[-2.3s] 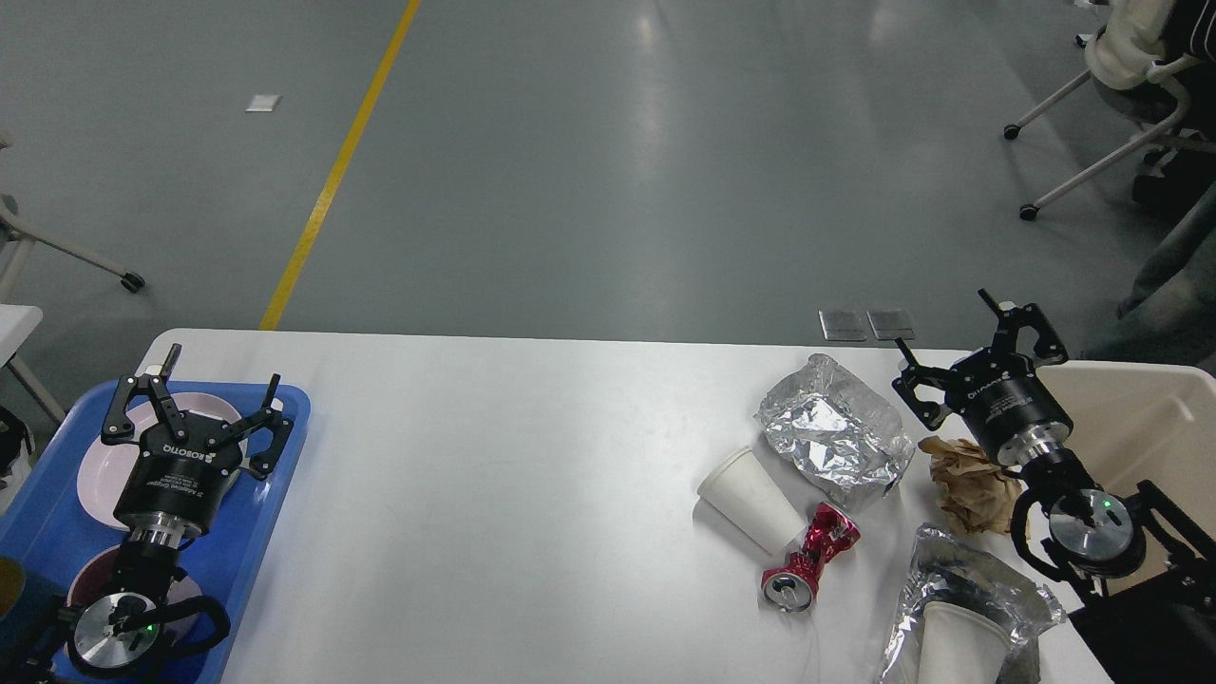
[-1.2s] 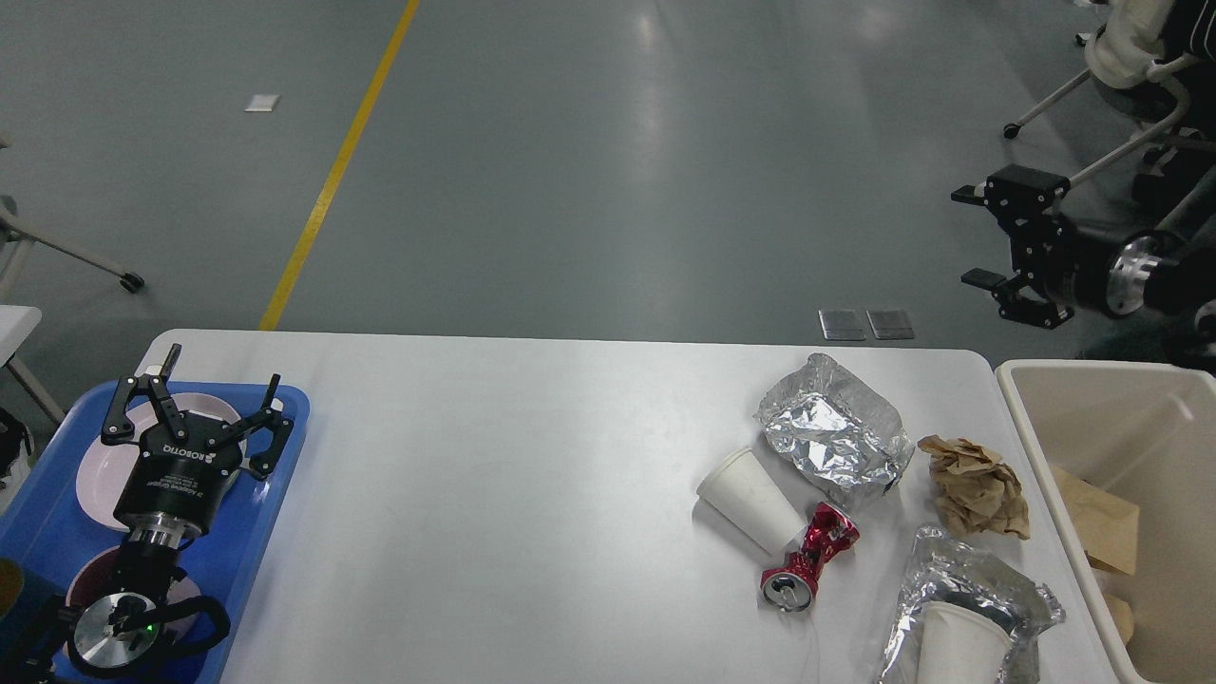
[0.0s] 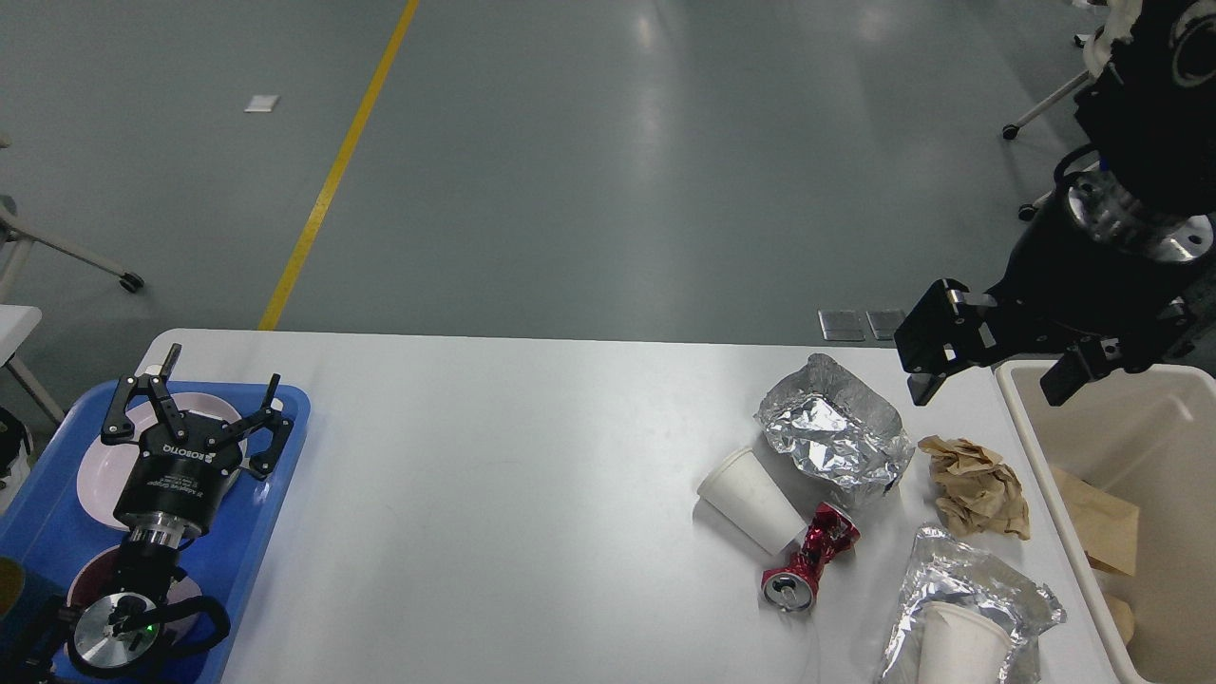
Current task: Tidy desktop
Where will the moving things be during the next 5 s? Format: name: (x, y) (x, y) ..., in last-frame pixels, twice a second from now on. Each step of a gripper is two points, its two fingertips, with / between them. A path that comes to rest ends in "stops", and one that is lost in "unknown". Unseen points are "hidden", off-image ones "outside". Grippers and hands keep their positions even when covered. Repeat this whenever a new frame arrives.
crumpled foil sheet: (832, 429) (832, 429) (832, 429) (832, 429) (832, 429) (831, 425) (834, 406) (860, 352) (965, 346) (1139, 379) (1175, 468)
robot's right gripper: (924, 398)/(1045, 396) (897, 381)/(1007, 400) (871, 393)/(947, 439) (828, 448)/(889, 495) (843, 468)/(881, 504) (864, 489)/(864, 489) (865, 492)/(865, 492) (924, 407)/(924, 407) (1041, 435)/(1041, 435) outside outside

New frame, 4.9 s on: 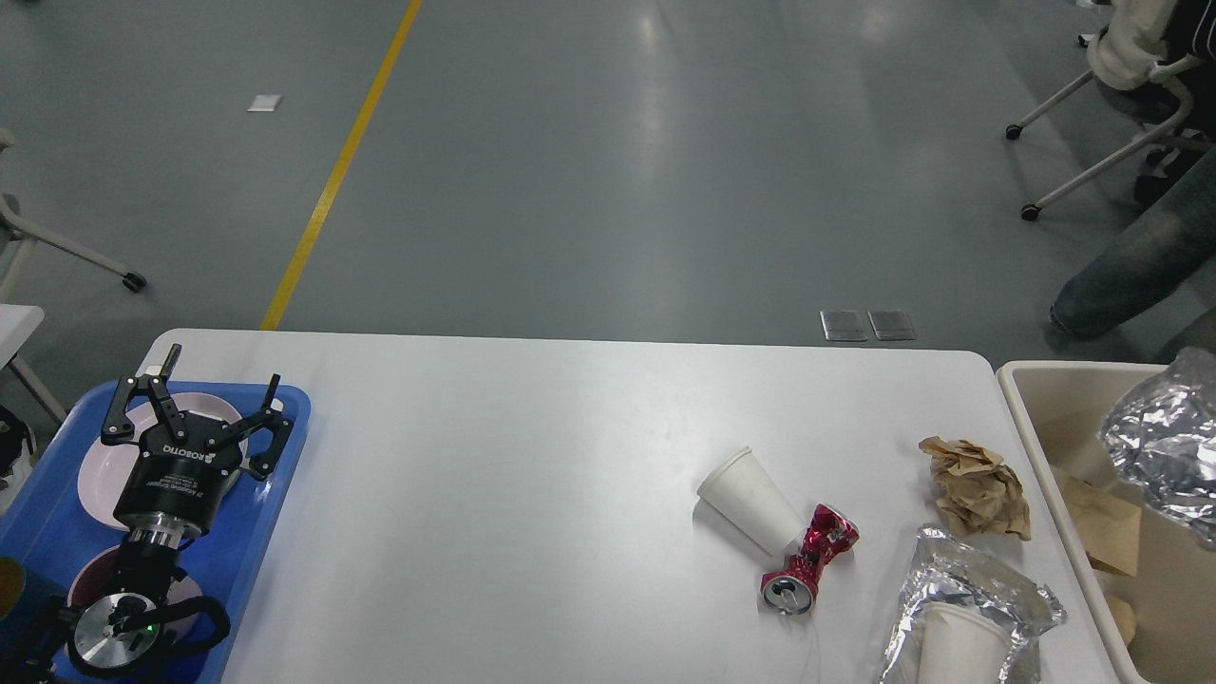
crumpled foil sheet: (1178, 447) (1163, 551) (1145, 598) (1138, 618) stops
white paper cup: (961, 650) (961, 650) (961, 650) (961, 650) (961, 650) (961, 650) (961, 650) (961, 650) (961, 650) (979, 661) (982, 666)
robot's right gripper: outside outside (1200, 609)/outside (1197, 537)/outside (1073, 394)/(1179, 425) (955, 440)/(1074, 445) (954, 463)/(1069, 474) (1004, 584)/(1107, 623) (863, 587)/(946, 621) (861, 616)/(912, 642) (886, 647)/(886, 647)

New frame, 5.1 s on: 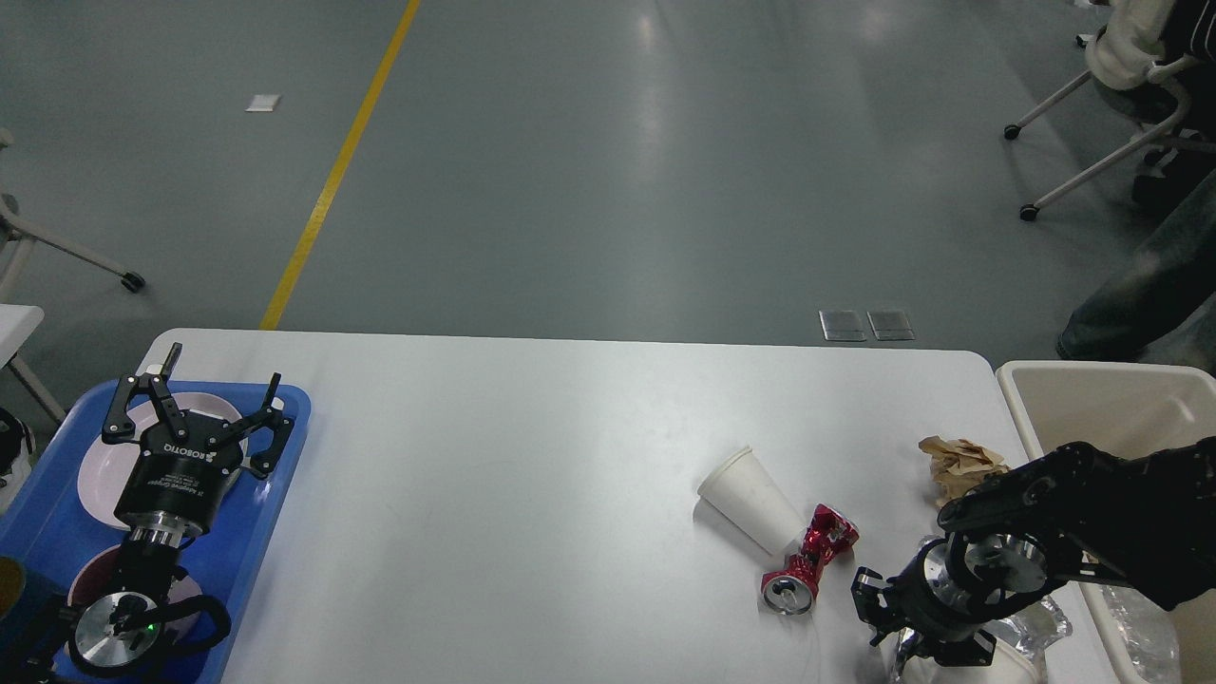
silver foil tray: (975, 627) (972, 629) (1003, 611) (1098, 563) (1192, 518) (1212, 569) (1206, 528) (1198, 531) (1182, 549) (1168, 590) (1163, 604)
white paper cup: (982, 667) (975, 666) (1005, 642) (1098, 587) (1189, 532) hidden hidden hidden hidden (1149, 638) (1149, 638)
robot's right gripper: (885, 649)/(885, 649) (882, 643)/(882, 643) (948, 595)/(948, 595) (1076, 472)/(1076, 472) (1177, 459)/(1177, 459) outside (1159, 554)/(1159, 554) (1114, 560)/(1168, 587) (1098, 543)/(1184, 586) (1137, 456)/outside (952, 376)/(1058, 394)

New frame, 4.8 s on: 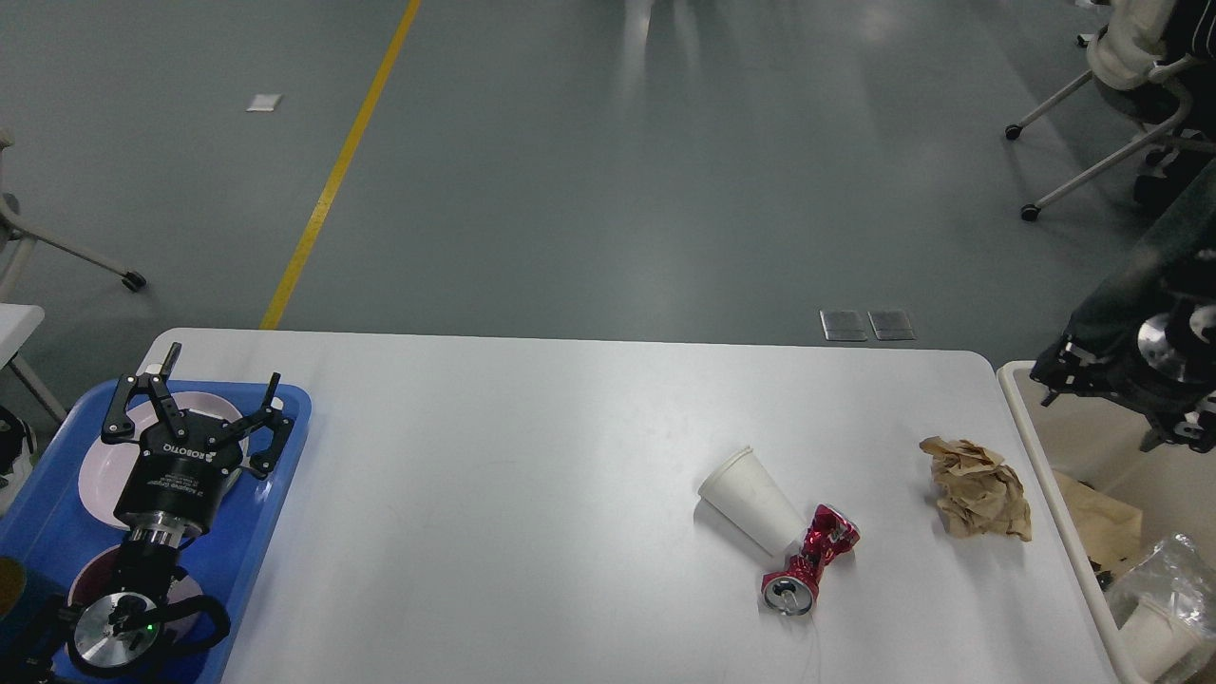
crumpled brown paper: (977, 486) (977, 486) (977, 486) (977, 486) (979, 492) (985, 500) (991, 505) (1007, 496) (1038, 471) (1138, 466) (1203, 517)
robot's right gripper: (1016, 389)/(1110, 425) (906, 427)/(1028, 426) (917, 388)/(1030, 401) (956, 427)/(1041, 457) (955, 472)/(1030, 507) (981, 505)/(1016, 523) (1000, 518)/(1000, 518) (1005, 502)/(1005, 502) (1043, 479)/(1043, 479) (1133, 475)/(1133, 475) outside

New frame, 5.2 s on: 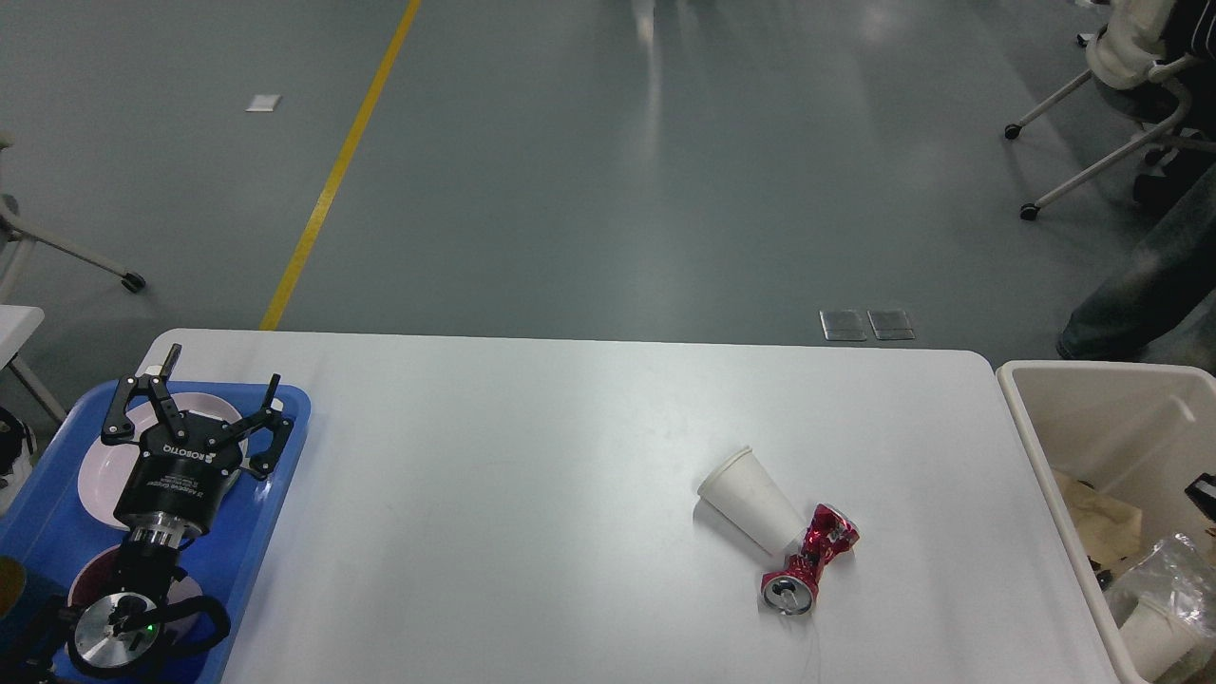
crumpled brown paper: (1214, 540) hidden (1182, 642) (1175, 650) (1172, 654) (1172, 654) (1172, 654) (1172, 654) (1172, 654) (1172, 654) hidden
robot's right gripper: outside (1207, 610)/outside (1187, 577)/outside (1180, 565)/outside (1103, 404)/(1204, 437) (916, 383)/(1038, 377) (845, 403)/(967, 397) (698, 428)/(777, 393) (694, 496)/(754, 455) (725, 516)/(782, 479) (721, 511)/(760, 489)

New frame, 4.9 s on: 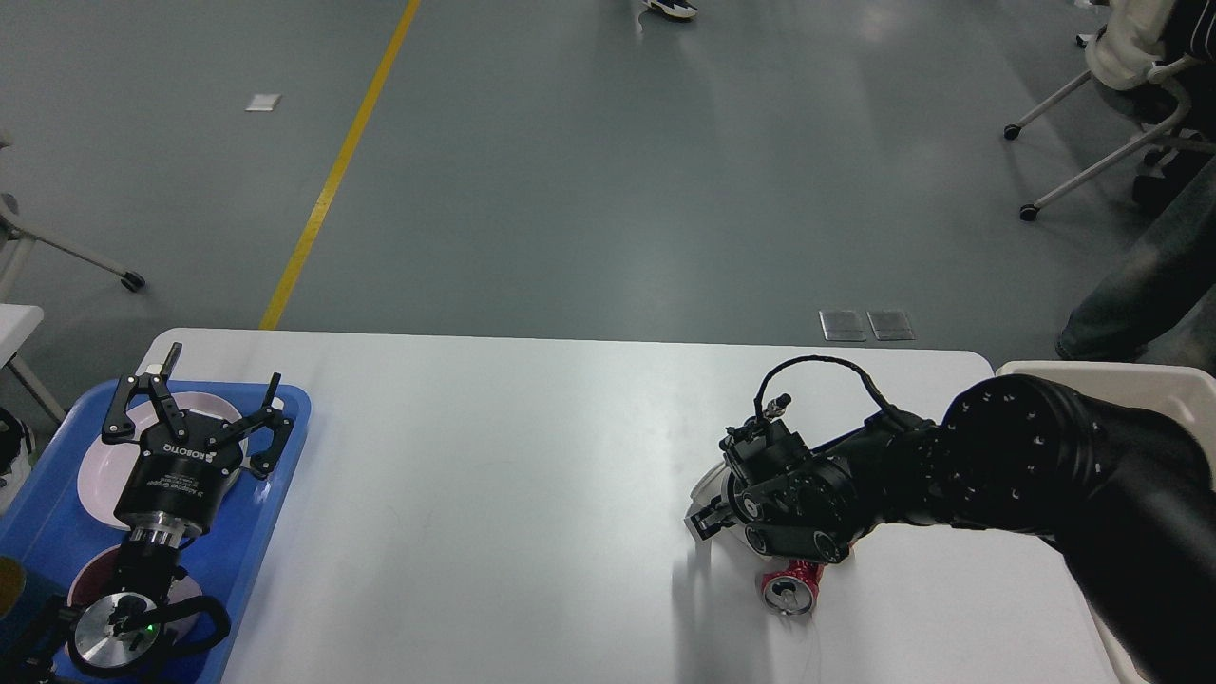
white paper cup: (739, 507) (746, 514) (773, 469) (854, 423) (992, 402) (1142, 466) (1152, 574) (1152, 611) (1149, 607) stops
robot's right gripper: (718, 513)/(763, 486) (740, 515)/(740, 515) (748, 473)/(748, 473) (860, 403)/(860, 403) (970, 360)/(970, 360) (1195, 462)/(1195, 462) (1193, 576)/(1193, 576) (1157, 589)/outside (1179, 563)/outside (1186, 547)/outside (1118, 383)/(1211, 420)

